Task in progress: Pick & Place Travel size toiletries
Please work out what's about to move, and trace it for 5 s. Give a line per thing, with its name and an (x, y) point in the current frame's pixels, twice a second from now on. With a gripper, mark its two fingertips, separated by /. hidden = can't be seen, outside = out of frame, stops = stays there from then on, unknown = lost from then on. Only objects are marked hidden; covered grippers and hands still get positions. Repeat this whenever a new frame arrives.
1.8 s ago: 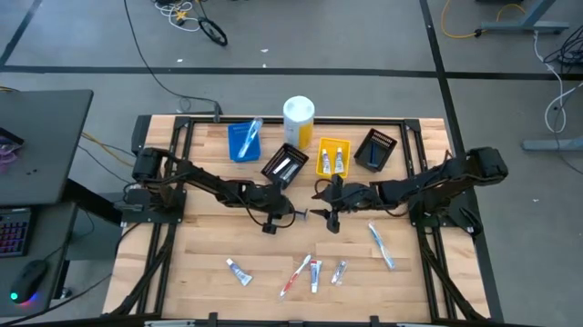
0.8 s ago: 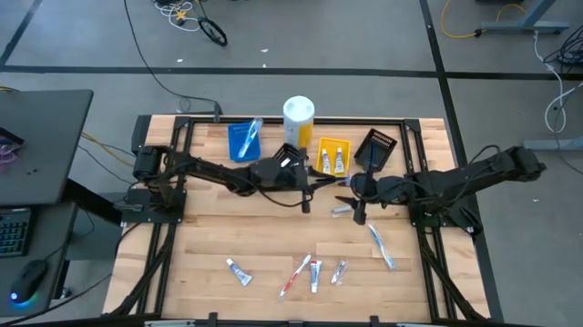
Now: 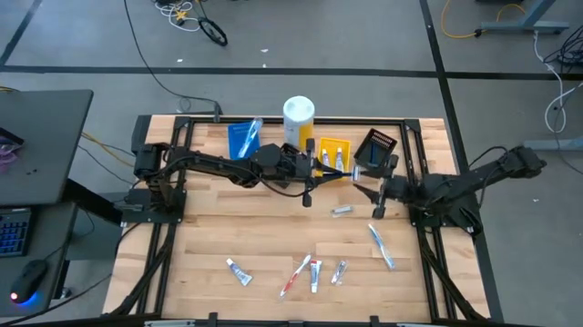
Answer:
robot's left gripper: (341, 172)/(341, 175) (341, 173)/(341, 177) (341, 174)/(340, 177) (341, 173)/(341, 176) (341, 172)/(341, 176) (334, 157)/(336, 165) (313, 151)/(318, 158) stops
robot's right gripper: (354, 183)/(357, 172) (357, 182)/(359, 170) (343, 178)/(344, 166) (341, 175)/(342, 169) (341, 174)/(341, 171) (338, 164)/(339, 161) (369, 140)/(371, 139) (364, 147)/(366, 146) (369, 150)/(372, 150) (372, 152)/(378, 151) (349, 159)/(353, 156)

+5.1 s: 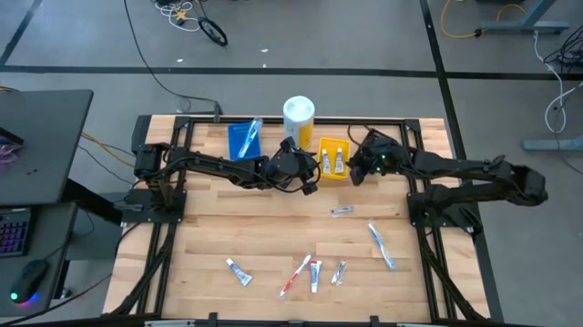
robot's left gripper: (316, 154)/(320, 162) (319, 151)/(323, 159) (319, 151)/(323, 159) (319, 151)/(323, 159) (319, 151)/(323, 159) (319, 151)/(323, 159) (319, 151)/(323, 159) (319, 151)/(323, 159) (324, 157)/(328, 165) (300, 188)/(302, 195) (303, 231)/(304, 239)
robot's right gripper: (346, 163)/(350, 159) (331, 182)/(333, 177) (320, 187)/(321, 181) (319, 187)/(320, 181) (319, 187)/(320, 182) (319, 187)/(320, 182) (319, 189)/(320, 183) (321, 191)/(322, 185) (318, 196)/(319, 189) (319, 199)/(321, 190) (320, 202)/(321, 194)

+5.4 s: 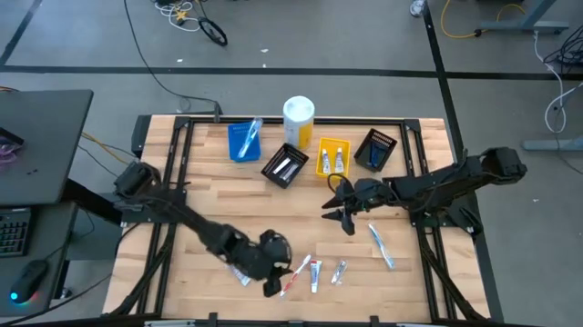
red and white toothbrush: (295, 276) (295, 276) (293, 270) (276, 241) (259, 188) (251, 143) (247, 132) (245, 137) stops
robot's left gripper: (292, 260)/(294, 269) (297, 263)/(301, 275) (296, 258)/(299, 268) (288, 246)/(289, 247) (262, 171)/(263, 172) (254, 130)/(256, 131) (251, 122)/(253, 123) (245, 130)/(249, 132) (243, 126)/(252, 133) (244, 134)/(254, 141) (252, 146)/(260, 153)
robot's right gripper: (322, 216)/(322, 207) (323, 223)/(323, 213) (318, 226)/(319, 217) (317, 227)/(318, 217) (317, 227)/(317, 217) (315, 226)/(316, 217) (314, 217)/(315, 208) (313, 213)/(315, 204) (313, 213)/(315, 204) (334, 210)/(335, 201) (347, 211)/(348, 202)

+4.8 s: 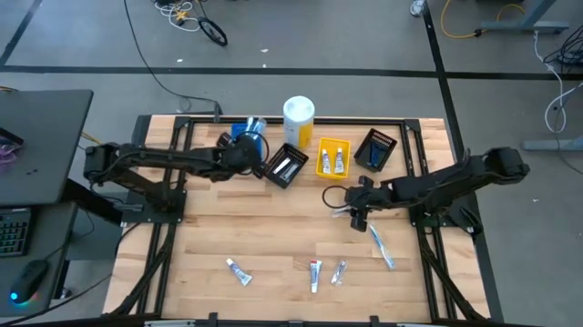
silver nail clipper: (342, 211) (330, 207) (318, 203) (312, 200) (309, 198) (308, 197) (308, 196) (307, 196) (304, 190) (292, 170) (283, 167)
robot's left gripper: (250, 143)/(259, 150) (260, 153)/(266, 160) (286, 173)/(289, 181) (303, 187)/(303, 199) (308, 192)/(307, 202) (311, 194)/(310, 198) (309, 191)/(308, 201) (309, 194)/(308, 201) (308, 191)/(307, 194) (287, 166)/(289, 169) (283, 158)/(287, 164)
robot's right gripper: (345, 210)/(347, 202) (346, 212)/(347, 204) (322, 206)/(322, 203) (316, 202)/(316, 199) (314, 202)/(314, 199) (313, 201)/(313, 198) (314, 201)/(314, 197) (313, 200)/(313, 197) (313, 200)/(314, 194) (321, 192)/(324, 186) (320, 192)/(322, 185)

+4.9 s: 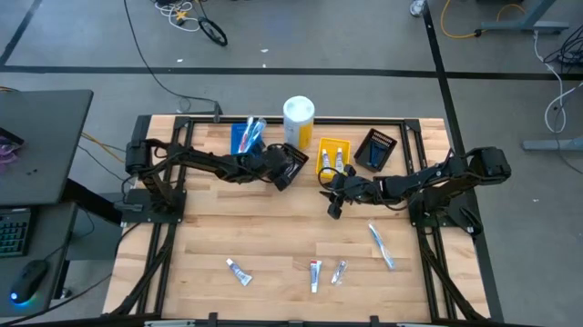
robot's left gripper: (284, 159)/(287, 163) (284, 157)/(289, 165) (293, 164)/(297, 170) (298, 189)/(301, 195) (293, 240)/(293, 246) (261, 260)/(260, 270) (244, 267)/(241, 278) (242, 260)/(247, 270) (232, 264)/(240, 270) (239, 257)/(243, 261) (265, 231)/(268, 235)
robot's right gripper: (320, 192)/(323, 185) (319, 192)/(322, 185) (319, 192)/(322, 185) (319, 192)/(322, 185) (319, 192)/(322, 185) (319, 192)/(322, 185) (319, 192)/(322, 185) (318, 190)/(320, 184) (315, 183)/(318, 177) (311, 191)/(313, 184) (313, 215)/(312, 208)

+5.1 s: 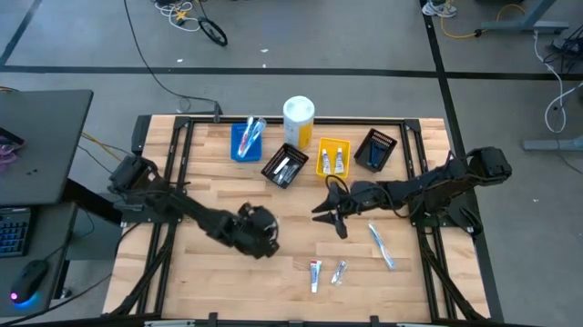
small toothpaste tube: hidden (294, 214) (310, 198) (311, 190) (318, 179) (328, 167) (334, 160) stops
robot's left gripper: (272, 224)/(275, 228) (308, 205)/(310, 211) (311, 187)/(313, 193) (312, 177)/(314, 183) (306, 170)/(310, 178) (301, 168)/(306, 176) (301, 167)/(305, 175) (303, 175)/(307, 183) (304, 184)/(307, 193) stops
robot's right gripper: (313, 219)/(312, 211) (311, 220)/(311, 214) (308, 201)/(309, 195) (309, 189)/(310, 186) (313, 182)/(315, 179) (338, 160)/(341, 159) (336, 158)/(341, 154) (317, 177)/(319, 171) (323, 222)/(322, 214) (376, 235)/(381, 230) (374, 238)/(379, 233)

